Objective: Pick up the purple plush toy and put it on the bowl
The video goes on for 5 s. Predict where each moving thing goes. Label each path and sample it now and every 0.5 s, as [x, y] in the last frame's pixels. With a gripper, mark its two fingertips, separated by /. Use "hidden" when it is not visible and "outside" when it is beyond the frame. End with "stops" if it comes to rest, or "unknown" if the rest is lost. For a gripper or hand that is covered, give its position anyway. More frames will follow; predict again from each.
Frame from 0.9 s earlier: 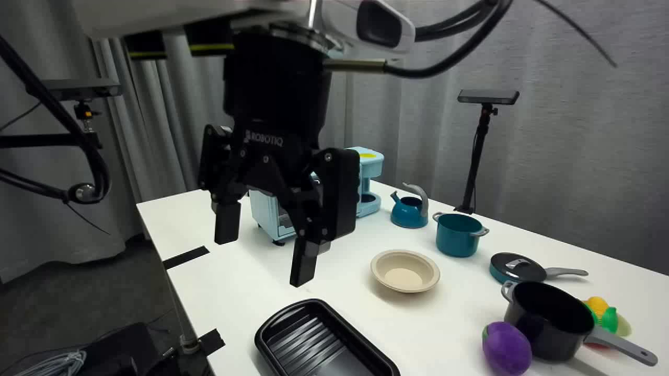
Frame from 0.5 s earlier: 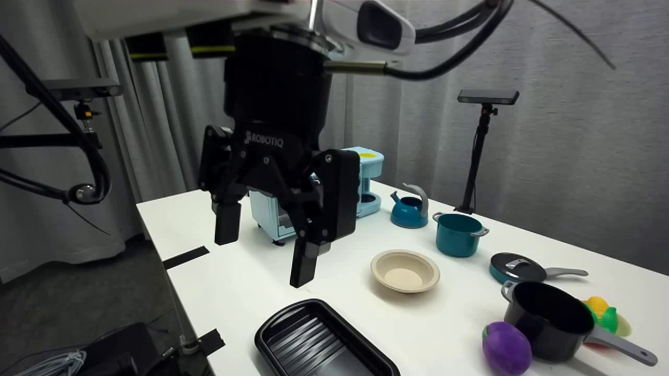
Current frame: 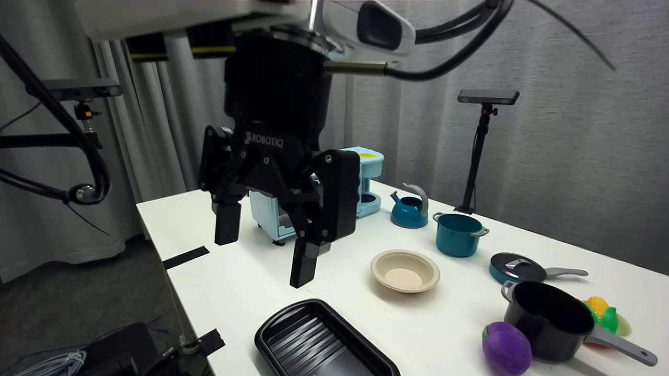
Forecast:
purple plush eggplant: [507, 348] [507, 348] [507, 348] [507, 348] [507, 348] [507, 348] [507, 348] [507, 348] [505, 347] [501, 344] [498, 324]
gripper: [300, 284]/[230, 247] [332, 203]/[264, 184] [419, 132]/[351, 130] [500, 195]/[424, 183] [536, 238]/[460, 216] [539, 248]/[466, 226] [531, 298]/[470, 271] [527, 321]/[473, 292] [529, 342]/[479, 312] [525, 359]/[482, 330] [513, 345]/[492, 332]

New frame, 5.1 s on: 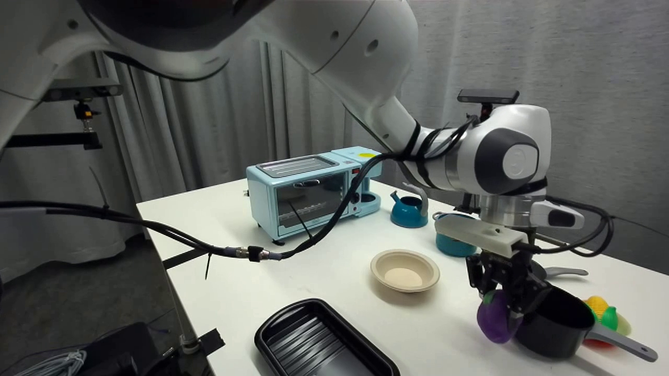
purple plush eggplant: [498, 316] [474, 236] [449, 235] [423, 240] [413, 256] [407, 262] [401, 264] [395, 266] stops
gripper: [509, 329]/[491, 318] [487, 245]/[474, 240] [445, 213]/[435, 209] [427, 241]/[417, 235] [420, 267]/[410, 260] [417, 277]/[400, 265] [425, 274]/[396, 254] [431, 251]/[401, 233] [430, 231]/[400, 214] [419, 229]/[389, 212] [418, 233]/[388, 216]

